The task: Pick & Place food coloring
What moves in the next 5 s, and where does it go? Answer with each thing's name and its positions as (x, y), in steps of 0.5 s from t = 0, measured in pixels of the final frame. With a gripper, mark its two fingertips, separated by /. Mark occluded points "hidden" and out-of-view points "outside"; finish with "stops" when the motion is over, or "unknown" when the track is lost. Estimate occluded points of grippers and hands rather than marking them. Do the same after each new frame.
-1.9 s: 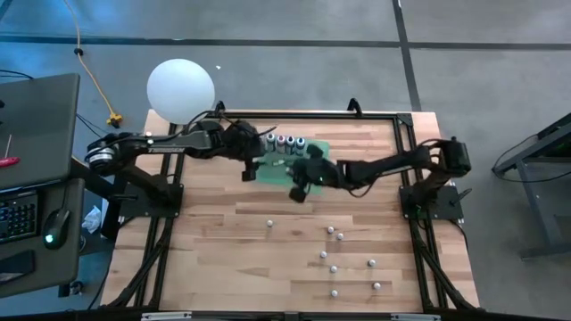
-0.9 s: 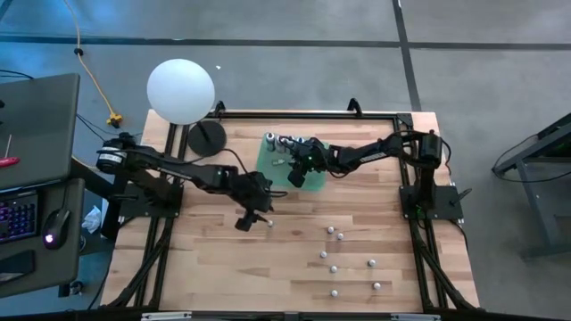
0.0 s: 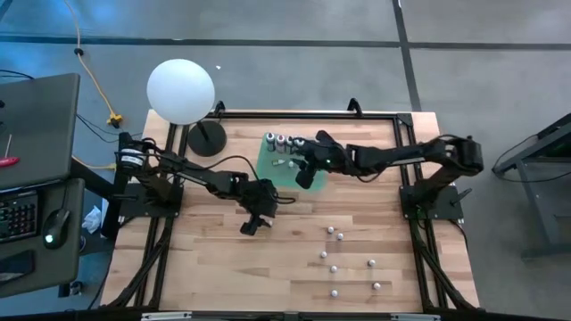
small food coloring bottle: (269, 224) (280, 193) (283, 168) (282, 167) (282, 168) (282, 168) hidden (282, 168) stops
small food coloring bottle: (330, 230) (330, 230) hidden (330, 230) (330, 230) (330, 230) (328, 220) (316, 182) (305, 160) (300, 162) (300, 162)
robot's left gripper: (274, 218)/(270, 226) (277, 207)/(276, 209) (284, 165)/(284, 167) (284, 162)/(284, 167) (287, 156)/(287, 165) (286, 152)/(287, 161) (292, 145)/(294, 154) (297, 137)/(297, 147) (282, 140)/(282, 150) (268, 141)/(269, 150) (266, 142)/(268, 151)
robot's right gripper: (292, 159)/(296, 153) (296, 178)/(298, 170) (310, 204)/(311, 196) (319, 221)/(318, 213) (327, 229)/(326, 222) (331, 232)/(330, 225) (327, 231)/(326, 228) (313, 175)/(314, 171) (302, 162)/(304, 158) (297, 163)/(300, 157) (315, 190)/(317, 183)

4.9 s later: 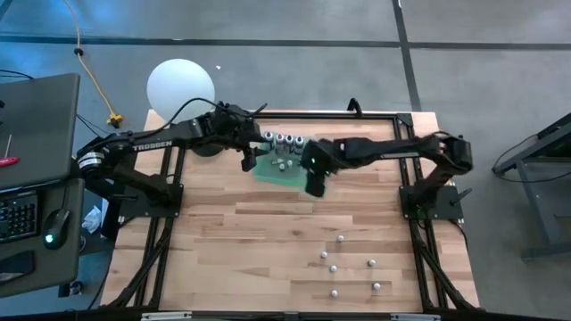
small food coloring bottle: (340, 238) hidden hidden hidden hidden hidden hidden hidden hidden hidden (310, 160)
robot's left gripper: (266, 142)/(268, 151) (266, 141)/(268, 150) (266, 141)/(268, 150) (266, 141)/(268, 150) (264, 142)/(266, 152) (264, 143)/(266, 152) (263, 143)/(265, 152) (260, 144)/(262, 153) (257, 140)/(259, 149) (258, 152)/(260, 161) (260, 151)/(262, 160)
robot's right gripper: (307, 177)/(310, 170) (334, 235)/(337, 227) (339, 242)/(343, 236) (341, 237)/(345, 231) (335, 227)/(338, 221) (336, 227)/(338, 225) (308, 180)/(310, 178) (310, 162)/(311, 160) (308, 158)/(311, 152) (318, 185)/(321, 177) (347, 236)/(351, 229)

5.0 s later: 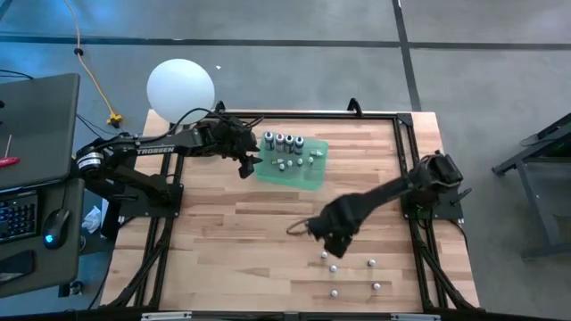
robot's right gripper: (347, 236)/(351, 229) (363, 268)/(368, 262) (367, 261)/(372, 255) (370, 263)/(376, 258) (371, 264)/(377, 259) (372, 272)/(379, 268) (372, 269)/(376, 266) (355, 253)/(358, 251) (318, 186)/(320, 184) (317, 170)/(318, 167) (314, 172)/(315, 166)

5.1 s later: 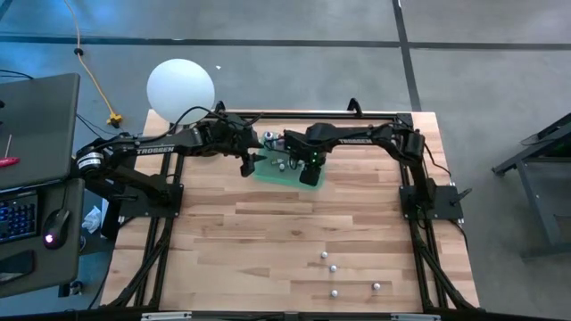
small food coloring bottle: (323, 255) (323, 255) (323, 255) (323, 255) (323, 255) (325, 254) (326, 234) (327, 213) (310, 168) (306, 170) (307, 173)
robot's left gripper: (264, 148)/(266, 157) (265, 161)/(266, 169) (278, 209)/(272, 218) (307, 247)/(301, 257) (328, 254)/(323, 264) (329, 247)/(326, 258) (328, 251)/(327, 256) (331, 216)/(331, 219) (312, 167)/(313, 170) (304, 172)/(305, 175) (305, 172)/(307, 181)
robot's right gripper: (313, 171)/(316, 164) (323, 163)/(327, 156) (338, 195)/(342, 191) (329, 204)/(331, 201) (331, 200)/(333, 197) (331, 203)/(333, 200) (331, 204)/(333, 200) (331, 204)/(333, 201) (332, 204)/(334, 201) (332, 204)/(334, 201) (327, 236)/(326, 231)

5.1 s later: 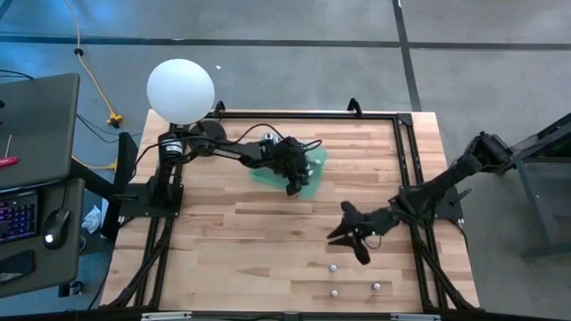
small food coloring bottle: (333, 268) (333, 268) (340, 265) (347, 264) (349, 262) (349, 262) hidden (328, 234) (310, 193) (295, 170) (293, 174)
robot's left gripper: (307, 173)/(308, 182) (304, 175)/(304, 184) (301, 175)/(301, 186) (298, 176)/(298, 186) (297, 176)/(297, 186) (296, 176)/(295, 187) (295, 177)/(294, 188) (284, 170)/(284, 181) (259, 155)/(260, 167) (250, 157)/(251, 169) (250, 157)/(251, 168)
robot's right gripper: (329, 243)/(327, 239) (335, 273)/(332, 268) (331, 269)/(327, 260) (337, 278)/(332, 266) (351, 261)/(351, 251) (351, 267)/(353, 257) (348, 265)/(352, 256) (347, 261)/(349, 258) (301, 172)/(304, 168) (293, 175)/(294, 171) (286, 185)/(288, 174)

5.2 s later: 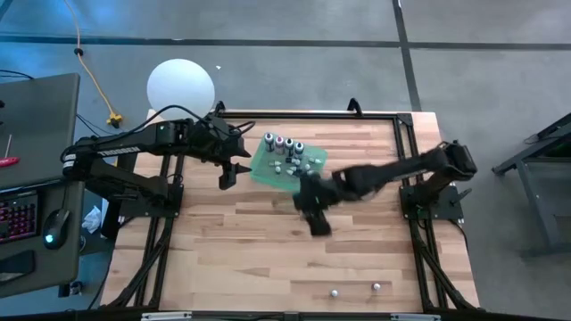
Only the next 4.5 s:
small food coloring bottle: (334, 293) (334, 293) hidden hidden hidden (307, 241) (293, 173) (294, 183) stops
robot's right gripper: (299, 218)/(297, 207) (324, 286)/(320, 274) (334, 290)/(329, 279) (332, 298)/(327, 287) (330, 299)/(326, 292) (301, 236)/(301, 230) (290, 171)/(292, 168) (291, 186)/(291, 181) (289, 185)/(291, 178) (318, 228)/(315, 221)

